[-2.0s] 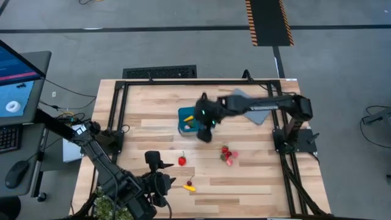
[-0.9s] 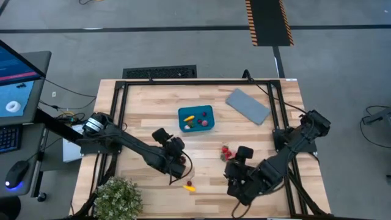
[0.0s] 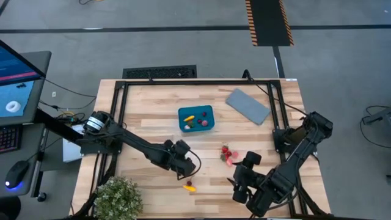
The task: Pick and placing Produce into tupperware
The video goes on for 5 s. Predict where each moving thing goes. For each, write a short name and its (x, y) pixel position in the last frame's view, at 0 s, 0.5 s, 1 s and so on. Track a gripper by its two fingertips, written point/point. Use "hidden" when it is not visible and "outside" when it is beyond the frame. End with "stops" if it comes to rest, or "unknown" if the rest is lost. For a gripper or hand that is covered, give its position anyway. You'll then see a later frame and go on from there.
robot's left gripper: (183, 151)/(190, 158) (179, 155)/(185, 161) (180, 160)/(186, 166) (181, 161)/(186, 166) (189, 159)/(194, 165) (200, 161)/(201, 163) (191, 156)/(194, 162) (186, 164)/(190, 173) (187, 168)/(191, 177) (193, 166)/(196, 174) (195, 168)/(197, 173)
robot's right gripper: (228, 178)/(233, 164) (228, 183)/(233, 168) (228, 183)/(232, 168) (228, 183)/(232, 168) (231, 178)/(236, 164) (238, 169)/(245, 156) stops

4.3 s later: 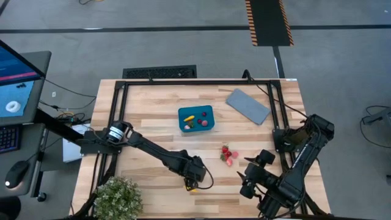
robot's left gripper: (190, 167)/(193, 175) (195, 167)/(197, 173) (197, 168)/(197, 170) (190, 167)/(190, 167) (192, 167)/(192, 167) (194, 164)/(194, 172) (201, 157)/(201, 166) stops
robot's right gripper: (237, 171)/(245, 158) (237, 172)/(244, 159) (237, 172)/(244, 159) (237, 171)/(244, 158) (236, 172)/(244, 159) (236, 172)/(243, 159) (237, 169)/(244, 156) (253, 162)/(258, 145) (266, 126)/(268, 114) (263, 120)/(266, 110) (262, 126)/(264, 115)

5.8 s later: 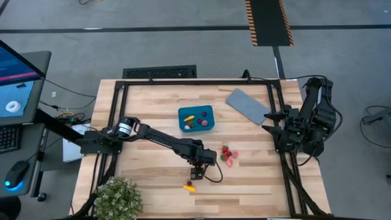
large red strawberry: (202, 166) hidden hidden (214, 162) (211, 159) (196, 167) (188, 160) (183, 130) (175, 114) hidden hidden
robot's left gripper: (200, 158)/(200, 169) (200, 161)/(200, 168) (202, 162)/(202, 169) (215, 159)/(214, 167) (213, 154)/(211, 164) (197, 165)/(192, 177) (193, 164)/(188, 176) (181, 123)/(183, 132) (177, 107)/(178, 115) (186, 104)/(187, 112) (193, 113)/(194, 119)

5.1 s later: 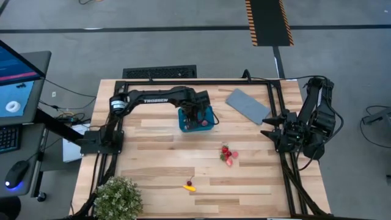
round pink fruit: (235, 155) (235, 155) (235, 155) (235, 155) (235, 155) (235, 155) (235, 155) hidden hidden hidden (229, 141)
robot's left gripper: (192, 113)/(193, 119) (187, 109)/(190, 120) (189, 114)/(191, 126) (199, 125)/(201, 140) (188, 138)/(190, 153) (187, 154)/(188, 170) (185, 154)/(186, 169) (185, 154)/(186, 169) (185, 154)/(186, 168) (183, 152)/(183, 166) (183, 143)/(185, 158)
robot's right gripper: (260, 132)/(262, 121) (260, 132)/(262, 121) (260, 134)/(261, 123) (251, 140)/(256, 129) (240, 156)/(245, 145) (237, 161)/(240, 149) (235, 159)/(237, 147) (233, 163)/(234, 152) (234, 159)/(234, 156) (230, 155)/(230, 151) (227, 143)/(228, 139)

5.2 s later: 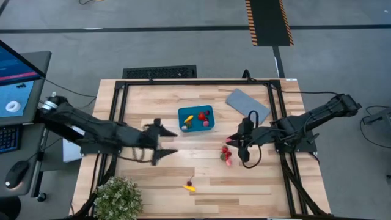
round pink fruit: (229, 141) (224, 133) (221, 116) (218, 122) (212, 119) (202, 116) (199, 111) (194, 126) stops
robot's left gripper: (178, 137)/(178, 151) (160, 127)/(158, 141) (160, 128)/(160, 141) (160, 127)/(160, 139) (160, 125)/(161, 137) (159, 122)/(161, 134) (160, 123)/(161, 135) (159, 123)/(161, 135) (160, 125)/(161, 136) (165, 142)/(164, 153) (173, 161)/(172, 171)
robot's right gripper: (226, 143)/(227, 139) (220, 137)/(220, 133) (218, 116)/(218, 114) (216, 123)/(216, 121) (212, 120)/(213, 116) (200, 118)/(201, 114) (197, 113)/(198, 109) (199, 115)/(201, 107) (196, 133)/(196, 125) (203, 142)/(204, 132) (207, 152)/(209, 142)

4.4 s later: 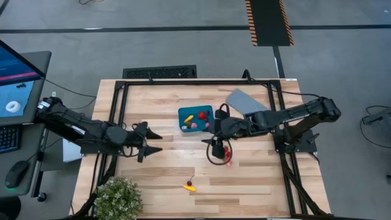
small yellow banana: (189, 188) (189, 188) (189, 188) (189, 188) (189, 188) (189, 188) (189, 191) (189, 195) (189, 199) stops
robot's left gripper: (163, 138)/(163, 149) (171, 158)/(170, 167) (181, 171)/(180, 181) (187, 175)/(187, 185) (187, 175)/(187, 185) (188, 174)/(189, 183) (196, 188)/(195, 197) (194, 183)/(194, 193) (194, 183)/(194, 188) (196, 180)/(196, 183) (193, 156)/(193, 159)
robot's right gripper: (201, 140)/(203, 131) (207, 152)/(208, 142) (213, 156)/(214, 146) (217, 161)/(218, 150) (217, 162)/(218, 151) (217, 162)/(218, 151) (217, 163)/(218, 152) (218, 166)/(219, 154) stops

